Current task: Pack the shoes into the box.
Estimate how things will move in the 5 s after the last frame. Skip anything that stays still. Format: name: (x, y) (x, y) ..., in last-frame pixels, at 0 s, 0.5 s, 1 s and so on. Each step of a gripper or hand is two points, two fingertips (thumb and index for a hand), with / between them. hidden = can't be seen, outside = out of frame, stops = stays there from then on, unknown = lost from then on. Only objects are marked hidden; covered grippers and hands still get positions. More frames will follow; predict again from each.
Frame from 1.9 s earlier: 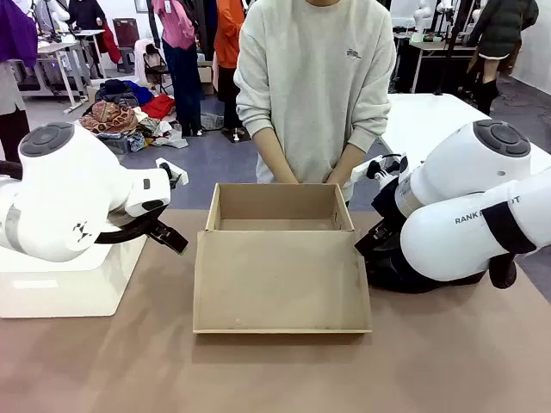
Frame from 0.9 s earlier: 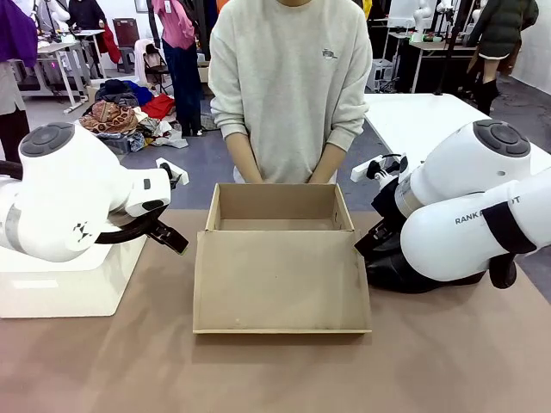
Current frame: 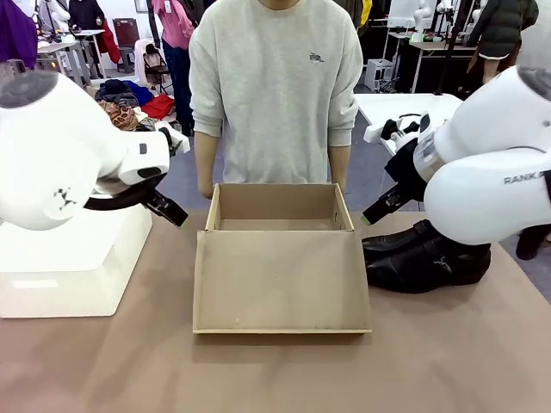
white tissue paper sheet: (63, 227) (63, 227) (63, 227) (63, 227) (63, 227) (63, 227) (63, 227) (66, 180) (113, 78) (165, 70) (220, 132)
hand on the left: (213, 197)/(208, 200) (209, 205)/(203, 208) (213, 205)/(207, 209) (213, 205)/(204, 208) (208, 207)/(195, 207) (186, 174)/(175, 178) (106, 212)/(81, 213) (90, 114)/(77, 95) outside outside outside
hand on the right: outside outside outside outside (343, 206)/(356, 208) outside (343, 206)/(350, 210) (299, 163)/(298, 180) (228, 109)/(212, 129) (219, 103)/(213, 125) (272, 115)/(269, 143)
robot's left gripper: (183, 227)/(152, 208) (174, 203)/(141, 181) (171, 196)/(138, 173) (160, 178)/(136, 151) (138, 161)/(124, 135) (137, 153)/(123, 128) stops
robot's right gripper: (396, 201)/(366, 221) (403, 184)/(373, 204) (411, 181)/(382, 204) (407, 161)/(384, 184) (402, 140)/(387, 163) (398, 140)/(386, 162) (399, 141)/(387, 163) (401, 145)/(391, 168) (423, 133)/(424, 160) (440, 132)/(449, 160) (451, 156)/(458, 179)

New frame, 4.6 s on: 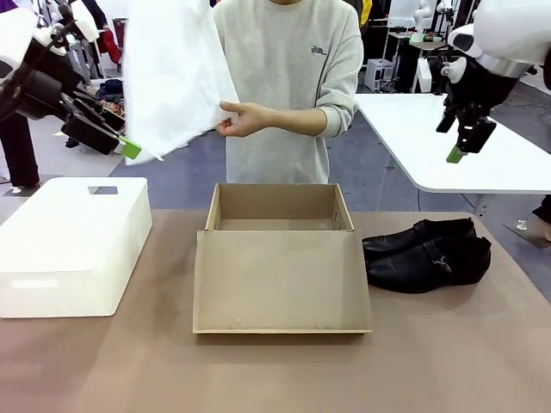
white tissue paper sheet: (176, 73) (231, 146) (286, 219) (287, 224) (289, 228) (290, 232) (289, 234) (288, 236) (287, 238) (285, 241) (282, 240)
hand on the left: outside outside (253, 151)/(221, 174) (254, 152)/(231, 171) (254, 153)/(241, 169) (255, 155)/(251, 166) (282, 203)/(280, 221) (309, 252)/(309, 277) (323, 293)/(321, 315) (318, 325)/(307, 329) (291, 256)/(282, 273)
hand on the right: (220, 104)/(218, 127) (285, 117)/(282, 147) (350, 131)/(347, 168) (343, 150)/(344, 177) (335, 170)/(341, 187) (328, 189)/(338, 196) (309, 194)/(317, 207) (290, 199)/(295, 218) (276, 202)/(281, 224) (272, 201)/(276, 222) (277, 204)/(280, 224)
robot's right gripper: (443, 134)/(451, 161) (452, 162)/(459, 185) (450, 179)/(456, 201) (443, 184)/(449, 206) (443, 185)/(449, 206) (443, 185)/(449, 206) (448, 192)/(454, 213) (447, 194)/(453, 214) (447, 201)/(452, 221) (445, 208)/(450, 227) (443, 214)/(449, 233)

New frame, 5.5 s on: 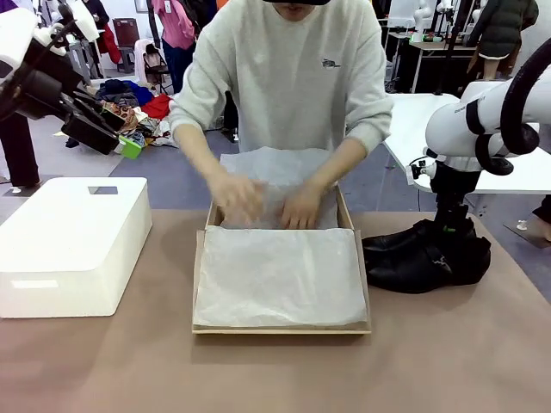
black leather shoe: (419, 241) (419, 241) (421, 242) (422, 237) (422, 218) (422, 191) (399, 172) (357, 174) (314, 187) (289, 193) (283, 197)
white tissue paper sheet: (280, 238) (279, 253) stops
hand on the left: (264, 186)/(256, 217) (248, 194)/(244, 205) (265, 145)/(251, 156) (244, 173)/(235, 181) outside outside outside outside outside outside outside
hand on the right: (282, 206)/(284, 226) (310, 186)/(309, 196) (319, 156)/(312, 168) (348, 193)/(352, 198) outside outside outside outside outside outside outside
robot's right gripper: (441, 221)/(446, 237) (444, 228)/(446, 235) (445, 230)/(445, 231) (448, 228)/(448, 228) (454, 205)/(454, 205) (456, 174)/(456, 175) (427, 155)/(427, 155) (384, 157)/(384, 157) (345, 170)/(345, 171) (321, 177)/(321, 178) (311, 183)/(311, 183)

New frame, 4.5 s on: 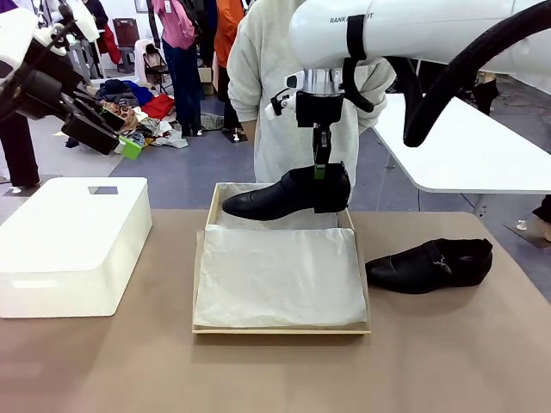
black leather shoe: (289, 193) (283, 197) (276, 202) (277, 207) (282, 215) (286, 222) (283, 227) stops
robot's right gripper: (321, 177)/(321, 178) (311, 183)/(311, 183) (306, 188)/(305, 189) (308, 193)/(308, 194) (312, 196)/(312, 196) (312, 197)/(312, 201) (311, 183)/(311, 194) (313, 171)/(314, 185) (314, 175)/(314, 189) (314, 175)/(315, 189) (351, 156)/(352, 171)

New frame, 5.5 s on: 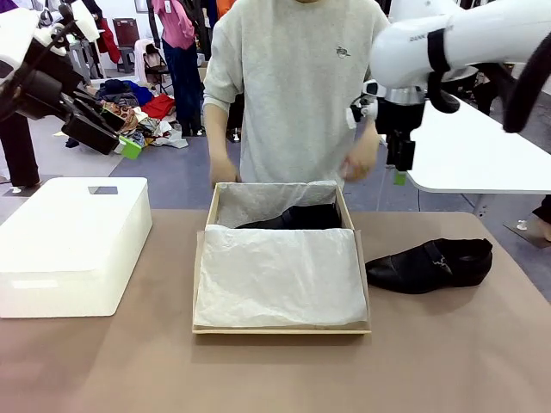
black leather shoe: (283, 227) (283, 227) (283, 212) (276, 213) stops
hand on the left: (240, 182)/(226, 194) (270, 142)/(273, 153) (257, 175)/(255, 183) (254, 205)/(257, 221) (249, 200)/(247, 217) (236, 183)/(222, 200) (241, 183)/(224, 202) (258, 197)/(243, 215) (269, 207)/(258, 226) (262, 199)/(252, 219) (265, 182)/(257, 189)
hand on the right: (342, 168)/(345, 179) (300, 213)/(298, 231) (294, 194)/(288, 223) (286, 200)/(276, 221) (294, 197)/(290, 218) (316, 179)/(329, 200) (315, 182)/(331, 202) (298, 199)/(309, 217) (286, 211)/(292, 228) (304, 204)/(309, 223) (359, 206)/(366, 210)
robot's right gripper: (396, 166)/(401, 184) (413, 179)/(422, 200) (411, 182)/(420, 202) (411, 182)/(420, 202) (426, 180)/(434, 200) (453, 192)/(463, 214) (455, 208)/(467, 231) (457, 222)/(469, 245) (453, 229)/(465, 252) (451, 237)/(462, 260) (452, 249)/(458, 265)

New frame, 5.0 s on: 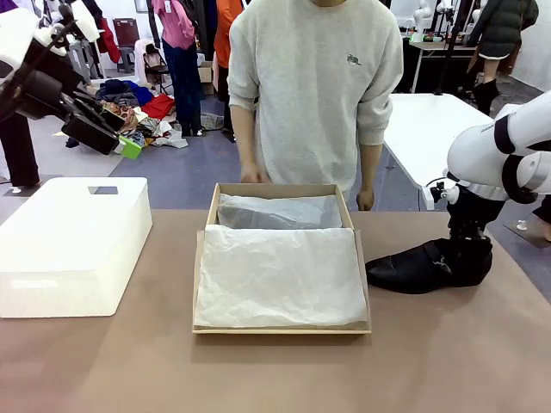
black leather shoe: (430, 267) (430, 267) (430, 266) (433, 223) (432, 188) (427, 185) (424, 182) (401, 161) (380, 159) (370, 160) (364, 161)
hand on the left: (265, 182)/(257, 189) (239, 191)/(232, 198) (247, 189)/(241, 197) outside outside outside outside outside outside outside outside
hand on the right: (359, 206)/(366, 210) (350, 207)/(357, 212) (348, 201)/(350, 206) outside outside outside outside outside outside outside outside
robot's right gripper: (452, 249)/(458, 265) (454, 255)/(456, 259) (456, 256)/(457, 257) (464, 221)/(464, 222) (464, 189)/(463, 190) (460, 188)/(459, 189) (457, 188)/(456, 189) (427, 162)/(425, 162) (401, 165)/(399, 165) (391, 173)/(389, 173) (387, 172)/(385, 171)

